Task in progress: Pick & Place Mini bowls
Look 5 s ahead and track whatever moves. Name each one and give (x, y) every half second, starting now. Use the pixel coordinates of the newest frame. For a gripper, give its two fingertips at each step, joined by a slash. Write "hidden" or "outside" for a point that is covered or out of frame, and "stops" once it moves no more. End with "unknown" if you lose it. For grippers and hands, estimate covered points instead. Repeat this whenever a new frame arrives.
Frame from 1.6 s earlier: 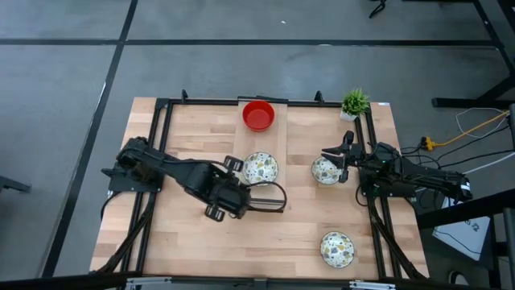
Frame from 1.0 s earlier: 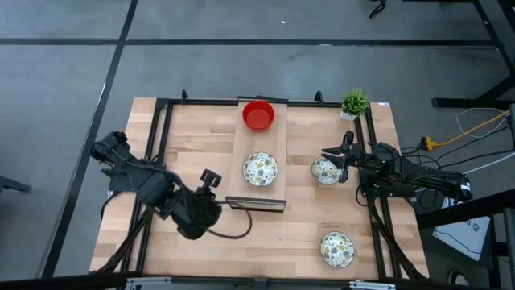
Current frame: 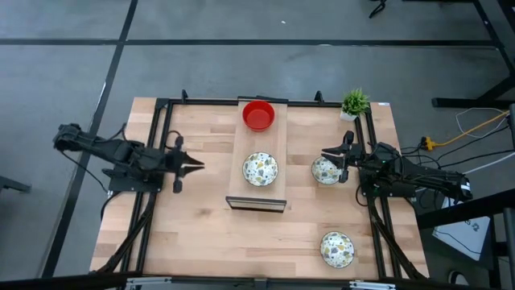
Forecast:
robot's left gripper: (205, 165)/(205, 167) (207, 154)/(208, 157) (211, 152)/(211, 154) (210, 152)/(210, 154) (208, 149)/(208, 151) stops
robot's right gripper: (321, 154)/(321, 151) (321, 154)/(321, 151) (321, 154)/(321, 151) (321, 154)/(321, 151) (321, 154)/(321, 151) (321, 154)/(321, 151) (321, 154)/(321, 151) (326, 143)/(326, 141) (362, 137)/(360, 134) (357, 163)/(351, 156) (330, 150)/(325, 143)

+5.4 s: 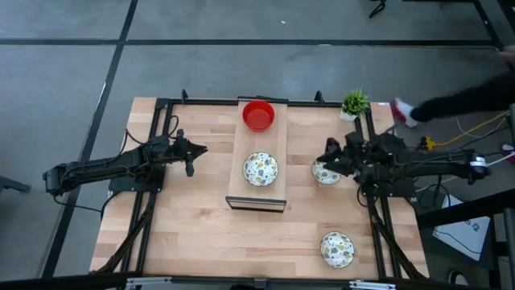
yellow terrazzo-patterned mini bowl: (327, 170) (327, 170) (327, 170) hidden hidden hidden hidden hidden hidden (312, 135) (294, 133)
robot's right gripper: (322, 166)/(316, 160) (312, 180)/(311, 175) (313, 188)/(316, 183) (313, 185)/(319, 178) (315, 185)/(320, 179) (316, 186)/(321, 179) (318, 182)/(319, 180) (323, 180)/(323, 179) (323, 166)/(323, 166) (306, 146)/(307, 145) (296, 147)/(296, 147)

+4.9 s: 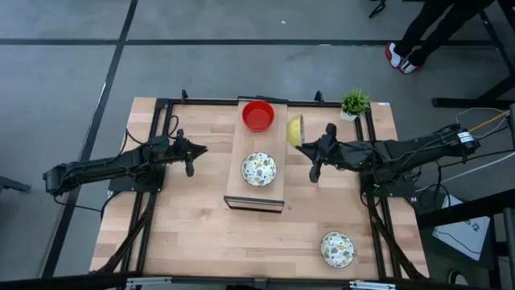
yellow terrazzo-patterned mini bowl: (295, 131) (288, 140) (275, 149) (270, 154) (271, 157) (271, 161) (270, 162) (260, 163) (261, 156) (262, 160) (262, 163)
robot's right gripper: (297, 144)/(297, 144) (292, 157)/(292, 156) (277, 168)/(277, 167) (274, 172)/(274, 171) (274, 172)/(274, 171) (275, 177)/(275, 177) (276, 179)/(276, 178) (265, 181)/(264, 180) (265, 174)/(265, 173) (267, 176)/(267, 175) (267, 181)/(267, 180)

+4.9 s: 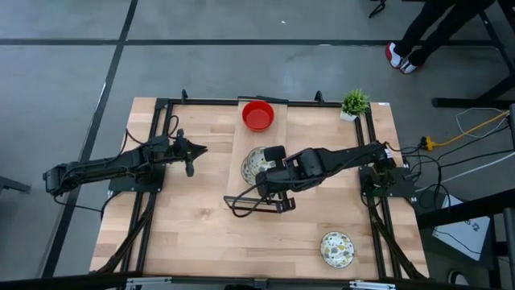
robot's right gripper: (267, 180)/(267, 179) (265, 180)/(265, 180) (263, 179)/(263, 178) (263, 180)/(263, 177) (260, 181)/(260, 178) (260, 186)/(259, 183) (261, 181)/(261, 180) (278, 196)/(278, 195) (292, 216)/(292, 215) (298, 222)/(298, 221) (311, 202)/(311, 201)

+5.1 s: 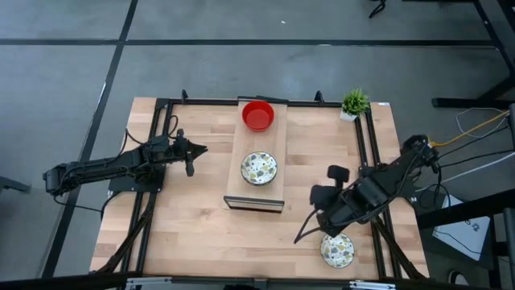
yellow terrazzo-patterned mini bowl: (337, 250) (337, 250) (337, 250) (337, 250) (337, 250) (337, 250) (337, 250) hidden hidden (336, 226) (332, 219)
robot's right gripper: (317, 200)/(317, 200) (343, 218)/(345, 217) (334, 228)/(335, 226) (321, 245)/(322, 243) (317, 260)/(321, 252) (323, 267)/(327, 258) (323, 264)/(328, 256) (323, 264)/(328, 256) (324, 262)/(328, 257) (330, 254)/(331, 253) (327, 236)/(327, 234)

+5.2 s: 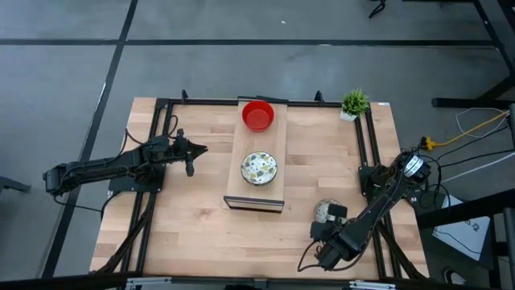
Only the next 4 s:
yellow terrazzo-patterned mini bowl: (329, 214) (320, 208) (313, 205) (310, 205) (309, 199) (305, 184) (300, 170) (287, 163) (266, 159)
robot's right gripper: (324, 232)/(324, 231) (317, 226)/(317, 224) (309, 224)/(309, 222) (307, 222)/(307, 222) (306, 216)/(306, 215) (308, 201)/(308, 200) (296, 188)/(296, 187) (286, 180)/(286, 180) (263, 177)/(263, 176)

